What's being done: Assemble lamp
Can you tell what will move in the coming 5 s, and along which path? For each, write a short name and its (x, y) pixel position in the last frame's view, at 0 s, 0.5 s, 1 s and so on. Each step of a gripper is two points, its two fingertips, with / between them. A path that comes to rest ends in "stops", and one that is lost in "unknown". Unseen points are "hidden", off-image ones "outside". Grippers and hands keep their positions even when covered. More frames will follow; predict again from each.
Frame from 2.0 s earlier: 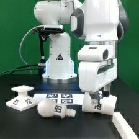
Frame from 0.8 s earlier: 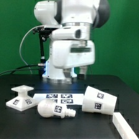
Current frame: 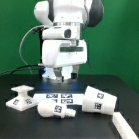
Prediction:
white lamp base: (22, 99) (22, 99) (22, 99) (22, 99) (22, 99) (24, 97) (26, 94) (33, 77) (53, 87) (66, 95) (78, 102)
gripper: (61, 82)/(73, 79) (33, 79)/(47, 76) (33, 79)/(48, 77) (21, 86)/(36, 81) (14, 91)/(29, 85) (15, 93)/(30, 87) (18, 89)/(30, 85) (25, 64)/(39, 62) (44, 76)/(63, 75) (57, 81)/(75, 80) (63, 87)/(83, 87)

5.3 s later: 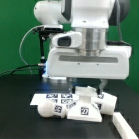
white lamp base: (85, 106) (84, 107) (93, 123) (107, 131) (108, 132) (109, 132) stops
gripper: (75, 93)/(95, 93) (75, 94)/(95, 94) (82, 107)/(102, 107) (94, 119)/(116, 119) (100, 119)/(121, 119) (97, 119)/(124, 120) (81, 99)/(110, 97) (70, 97)/(99, 95) (54, 90)/(80, 90) (51, 88)/(76, 88) (43, 92)/(67, 93)

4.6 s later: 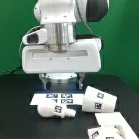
gripper: (51, 89)/(76, 88) (42, 93)/(66, 94) (42, 95)/(63, 96) (39, 93)/(44, 95) (42, 93)/(36, 95) (39, 95)/(29, 96) (34, 93)/(23, 91) (35, 82)/(25, 81) (41, 88)/(40, 92) (40, 90)/(38, 95) (43, 97)/(37, 103)

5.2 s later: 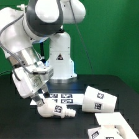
white light bulb: (55, 109) (55, 109) (55, 108) (56, 107) (56, 107) (56, 107) (56, 107) (56, 104) (58, 96) (62, 90) (74, 86)
gripper: (47, 98)/(42, 105) (47, 97)/(43, 105) (46, 98)/(39, 108) (45, 100)/(38, 110) (52, 103)/(43, 113) (54, 103)/(44, 113) (53, 104)/(45, 112) (49, 98)/(41, 106) (48, 92)/(40, 98) (56, 83)/(53, 89) (67, 82)/(66, 88)

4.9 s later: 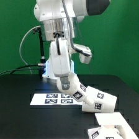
white light bulb: (74, 88) (73, 79) (78, 78) (85, 78) (88, 77) (89, 76) (98, 76) (101, 78) (105, 80) (107, 85) (110, 93)
gripper: (66, 82)/(66, 88) (65, 74)/(73, 76) (68, 74)/(77, 76) (74, 74)/(92, 74) (72, 74)/(93, 74) (72, 73)/(95, 73) (83, 70)/(108, 67) (92, 73)/(116, 70) (97, 71)/(122, 70) (95, 77)/(120, 76) (101, 82)/(126, 82)

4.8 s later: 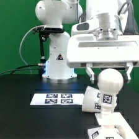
white light bulb: (109, 91) (110, 95) (111, 98) (110, 99) (109, 99) (108, 99) (108, 100) (108, 100) (108, 100) (108, 100) (109, 100)
gripper: (98, 81)/(123, 81) (102, 84)/(126, 84) (100, 89)/(124, 89) (98, 90)/(126, 90) (97, 88)/(127, 87) (95, 89)/(124, 89) (95, 92)/(124, 92) (97, 92)/(122, 92) (98, 91)/(119, 93) (106, 91)/(117, 94) (97, 91)/(119, 94)

